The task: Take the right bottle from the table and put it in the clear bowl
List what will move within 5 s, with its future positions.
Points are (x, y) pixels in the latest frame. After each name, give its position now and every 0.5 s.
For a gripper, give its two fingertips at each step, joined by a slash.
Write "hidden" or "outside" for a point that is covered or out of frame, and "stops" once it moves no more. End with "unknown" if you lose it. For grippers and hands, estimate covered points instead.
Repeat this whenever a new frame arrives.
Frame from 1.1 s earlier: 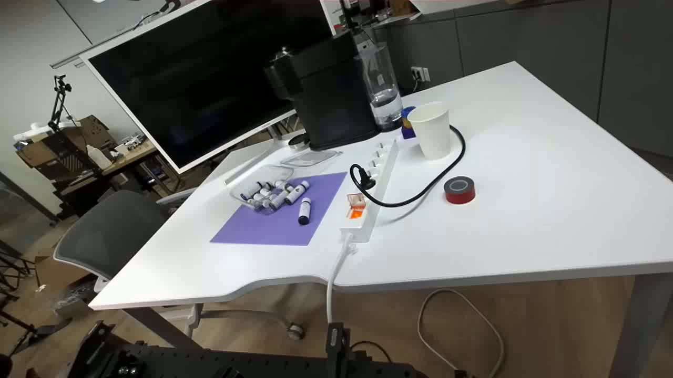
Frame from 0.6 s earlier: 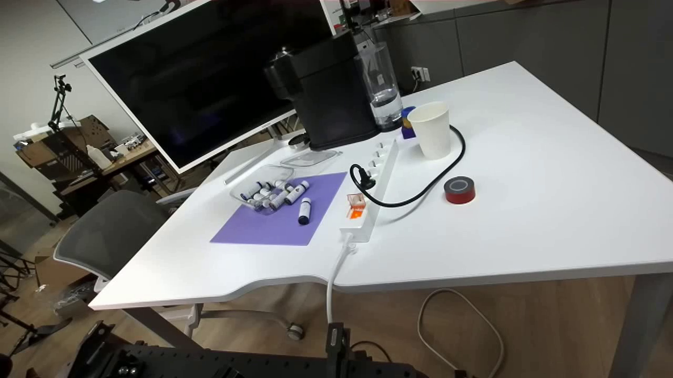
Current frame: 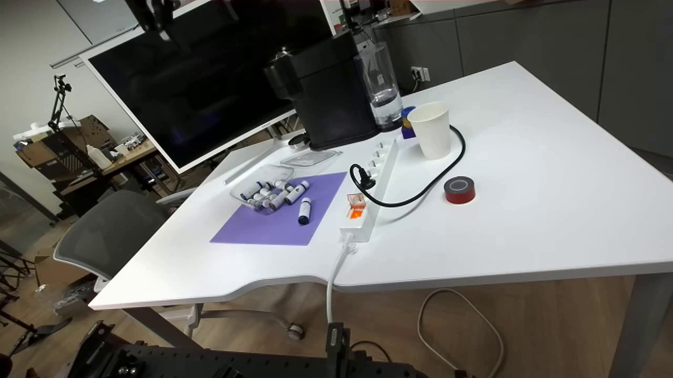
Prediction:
small white bottle with dark cap: (305, 211) (305, 211) (305, 211) (305, 211) (305, 211) (305, 211) (305, 209) (301, 199) (278, 172) (275, 172) (274, 176)
black robot gripper: (166, 38)/(233, 17) (196, 138)/(254, 109) (230, 191)/(275, 171) (242, 199)/(285, 179) (265, 218)/(304, 202) (284, 220)/(314, 208) (298, 214)/(315, 207) (295, 198)/(308, 194) (273, 172)/(285, 167) (270, 173)/(282, 169) (269, 179)/(282, 174)

